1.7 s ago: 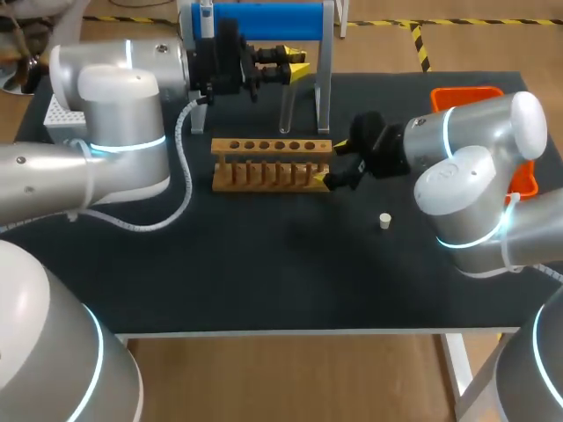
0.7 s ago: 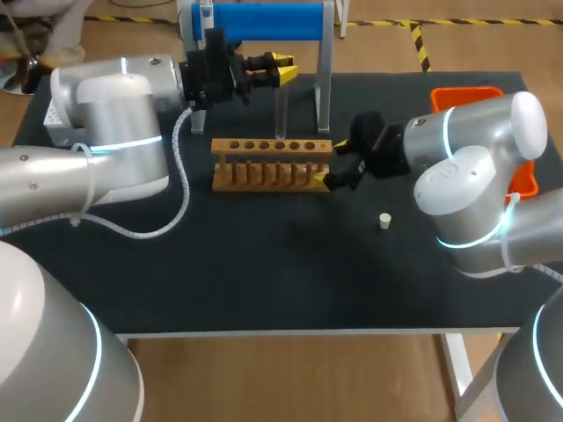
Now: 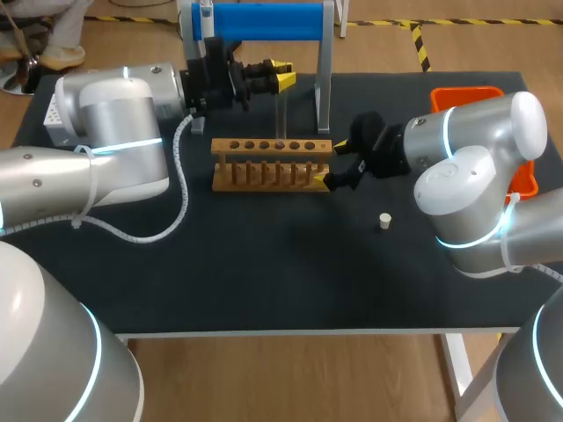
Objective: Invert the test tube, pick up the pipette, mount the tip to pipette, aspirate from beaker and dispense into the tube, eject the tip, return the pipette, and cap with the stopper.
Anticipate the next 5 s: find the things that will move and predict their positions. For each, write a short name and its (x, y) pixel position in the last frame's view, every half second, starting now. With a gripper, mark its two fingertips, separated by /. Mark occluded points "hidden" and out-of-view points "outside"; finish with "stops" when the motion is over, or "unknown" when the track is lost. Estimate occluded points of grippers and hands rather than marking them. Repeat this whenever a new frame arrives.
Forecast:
clear glass test tube: (281, 109) (282, 109) (282, 110) (282, 111) (282, 114) (281, 117) (281, 119) (280, 121) (280, 124) (280, 127) (280, 130)
robot's left gripper: (293, 68)/(295, 74) (297, 71)/(299, 77) (296, 71)/(299, 77) (295, 76)/(298, 83) (297, 81)/(299, 88) (295, 90)/(297, 97) (295, 92)/(298, 98) (293, 93)/(295, 99) (291, 96)/(294, 102) (291, 98)/(294, 105) (290, 103)/(293, 110)

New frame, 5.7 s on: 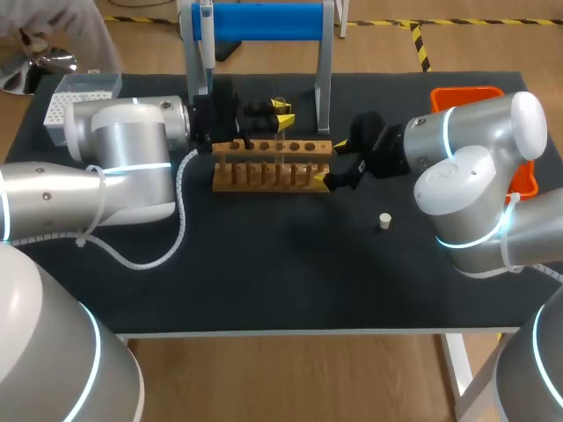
robot's left gripper: (291, 109)/(294, 116) (288, 103)/(297, 126) (259, 78)/(267, 106) (191, 65)/(203, 92) (179, 63)/(191, 91) (75, 64)/(102, 85) (47, 83)/(80, 99) (48, 84)/(81, 99) (57, 83)/(95, 93) (68, 95)/(105, 100) (64, 99)/(102, 101)

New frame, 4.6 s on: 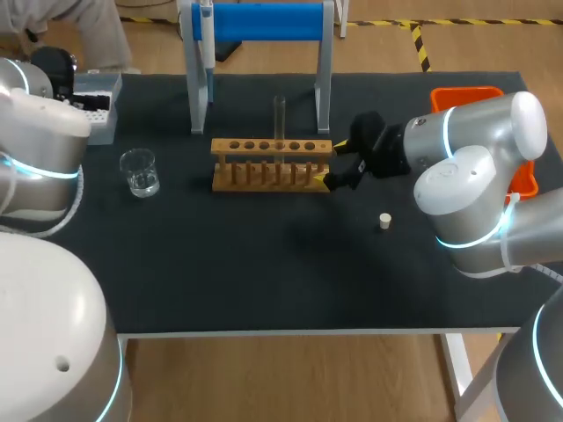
robot's left gripper: (68, 96)/(105, 101) (64, 99)/(101, 102) (63, 101)/(100, 103) (71, 98)/(99, 100) (74, 95)/(97, 97) (75, 94)/(95, 96) (76, 95)/(93, 96) (77, 94)/(92, 95) stops

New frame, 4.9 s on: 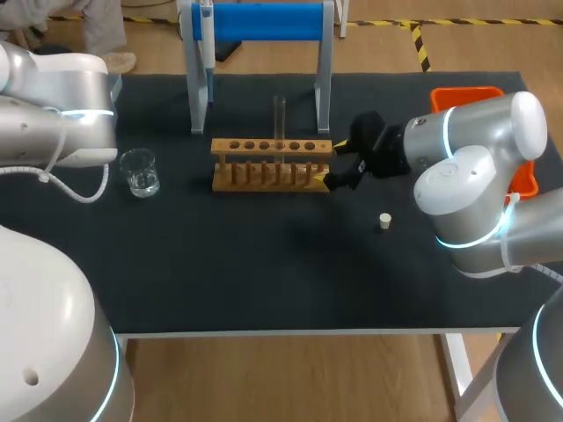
robot's left gripper: (80, 97)/(91, 97) (83, 97)/(86, 97) (78, 97)/(93, 98) (76, 95)/(93, 96) (78, 94)/(91, 95) (80, 95)/(89, 96) (83, 96)/(86, 96) (82, 91)/(85, 91) (78, 81)/(81, 81) (73, 65)/(76, 65) (92, 47)/(95, 49)

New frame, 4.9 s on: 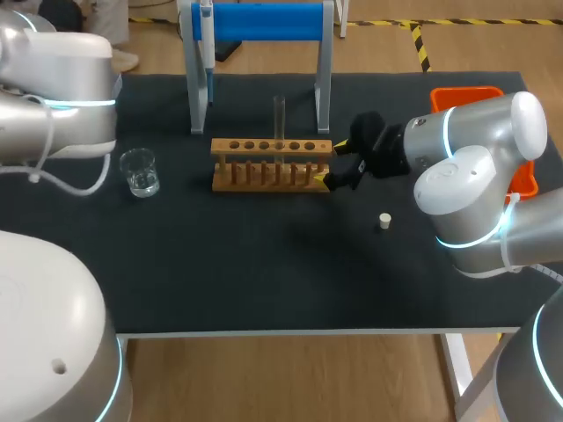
blue pipette tip: hidden (84, 72) (83, 68) (102, 74) (121, 81) (143, 89) (177, 104) (224, 125) (268, 142) (276, 145) (281, 147)
robot's left gripper: (85, 47)/(88, 48) (81, 47)/(84, 49) (78, 45)/(81, 47) (126, 59)/(128, 62) (139, 67)/(140, 70) (139, 67)/(140, 70) (178, 86)/(178, 89) (230, 107)/(231, 110) (275, 123)/(276, 126) (286, 127)/(288, 130) (288, 126)/(289, 129)

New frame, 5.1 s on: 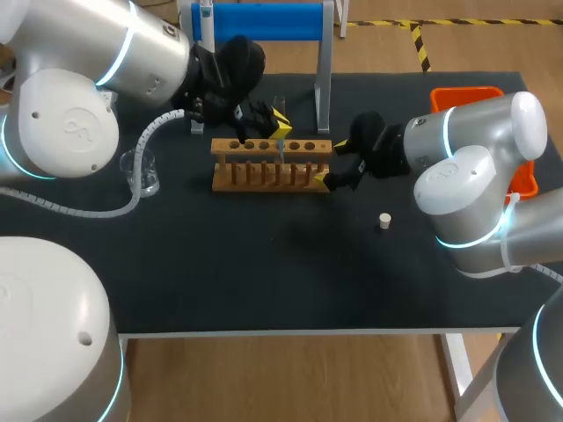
robot's right gripper: (315, 180)/(332, 153) (315, 178)/(333, 152) (330, 185)/(347, 158) (343, 183)/(351, 152) (344, 185)/(343, 147) (322, 178)/(319, 138) (287, 161)/(285, 124) (265, 158)/(264, 122) (257, 151)/(255, 127) (260, 149)/(259, 133) (262, 145)/(262, 142)

